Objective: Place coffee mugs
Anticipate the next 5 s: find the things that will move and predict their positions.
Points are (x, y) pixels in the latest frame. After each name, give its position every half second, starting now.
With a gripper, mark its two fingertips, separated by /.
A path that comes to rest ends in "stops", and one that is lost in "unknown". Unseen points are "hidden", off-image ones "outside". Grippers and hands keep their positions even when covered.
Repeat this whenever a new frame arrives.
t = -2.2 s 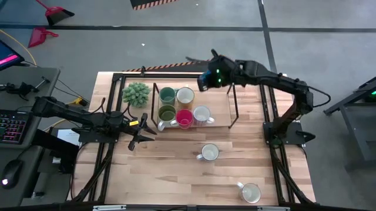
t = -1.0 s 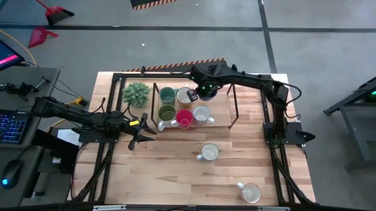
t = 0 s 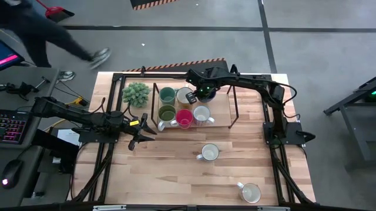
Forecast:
robot's left gripper: (157, 135)/(155, 140) (157, 135)/(155, 140) (157, 135)/(155, 140) (157, 135)/(155, 140) (157, 135)/(155, 140) (157, 135)/(155, 140) (157, 135)/(155, 140) (157, 135)/(155, 139) (157, 131)/(155, 135) (157, 126)/(155, 130) (157, 122)/(155, 126)
robot's right gripper: (199, 98)/(199, 98) (199, 99)/(199, 99) (199, 100)/(199, 100) (198, 100)/(199, 99) (197, 101)/(200, 99) (195, 99)/(199, 97) (201, 94)/(204, 92) (209, 107)/(212, 103) (235, 116)/(238, 113) (232, 133)/(232, 130) (232, 143)/(230, 140)

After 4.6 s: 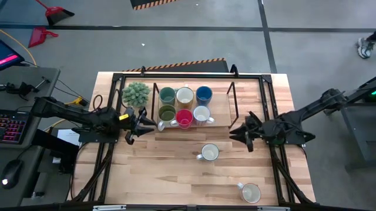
white patterned mug: (209, 153) (209, 153) (209, 153) (209, 153) (209, 153) (209, 153) (207, 153) (203, 147) (206, 128) (213, 102) (217, 86)
robot's left gripper: (156, 125)/(155, 130) (157, 121)/(156, 126) (159, 122)/(157, 127) (159, 124)/(158, 128) (158, 129)/(156, 134) (158, 130)/(156, 134) stops
robot's right gripper: (229, 137)/(230, 133) (234, 147)/(231, 143) (223, 153)/(222, 149) (215, 153)/(215, 148) (211, 149)/(212, 142) (210, 149)/(210, 142) (209, 146)/(209, 144) (203, 146)/(203, 145) (212, 113)/(212, 113) (222, 86)/(222, 86) (224, 84)/(224, 84)

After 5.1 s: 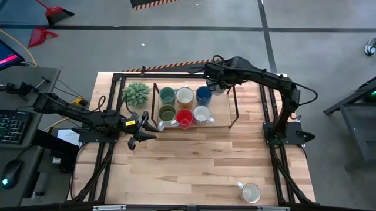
white patterned mug: (217, 86) (221, 88) (221, 95) (221, 96) (221, 96) (221, 96) (221, 96) (220, 97) stops
robot's right gripper: (225, 83)/(225, 83) (228, 83)/(228, 83) (228, 93)/(228, 93) (228, 95)/(228, 95) (228, 95)/(228, 95) (228, 95)/(228, 95) (228, 96)/(228, 96) (229, 97)/(229, 97) (227, 98)/(227, 98) (226, 97)/(228, 96) (225, 96)/(229, 95)

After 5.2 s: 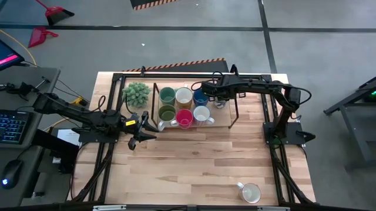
robot's right gripper: (225, 95)/(229, 94) (225, 91)/(229, 90) (223, 90)/(227, 89) (214, 95)/(218, 93) (220, 117)/(222, 113) (234, 145)/(235, 139) (249, 171)/(250, 165) (247, 188)/(248, 182) (249, 195)/(251, 190) (244, 201)/(247, 196) (241, 202)/(245, 198)

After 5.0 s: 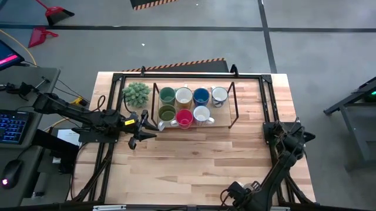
off-white mug: (250, 192) (249, 191) (232, 185) (207, 178) hidden (200, 138) (200, 142) hidden hidden hidden hidden
robot's left gripper: (159, 131)/(157, 136) (159, 131)/(157, 136) (159, 130)/(157, 135) (155, 138)/(152, 143) (145, 147)/(141, 152) (144, 148)/(140, 152) (144, 148)/(140, 152) (144, 148)/(140, 152) (143, 146)/(139, 151) stops
robot's right gripper: (241, 202)/(245, 198) (238, 200)/(242, 197) (235, 188)/(235, 188) (211, 168)/(211, 168) (202, 147)/(202, 147) (202, 138)/(202, 137) (194, 145)/(194, 145) (190, 154)/(190, 154) (194, 154)/(194, 154) stops

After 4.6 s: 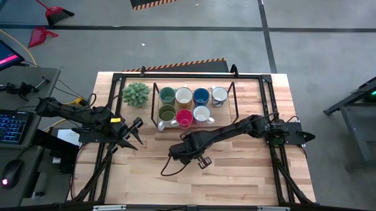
robot's left gripper: (143, 145)/(138, 150) (143, 144)/(139, 149) (143, 144)/(139, 149) (144, 153)/(140, 158) (143, 158)/(139, 162) (144, 160)/(140, 165) (148, 162)/(145, 166) (156, 169)/(153, 175) (151, 177)/(148, 183) (133, 176)/(129, 181) (136, 159)/(133, 164)
robot's right gripper: (195, 151)/(195, 151) (194, 153)/(194, 153) (192, 157)/(191, 155) (196, 157)/(194, 153) (193, 159)/(191, 154) (192, 160)/(191, 155) (190, 176)/(190, 171) (190, 175)/(189, 170) (196, 153)/(198, 148) (185, 151)/(188, 147) (190, 144)/(194, 141)

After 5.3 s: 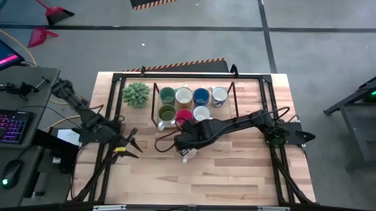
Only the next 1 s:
robot's left gripper: (142, 153)/(139, 158) (149, 145)/(146, 150) (149, 145)/(146, 149)
robot's right gripper: (190, 140)/(194, 137) (193, 145)/(198, 142) (193, 151)/(197, 150)

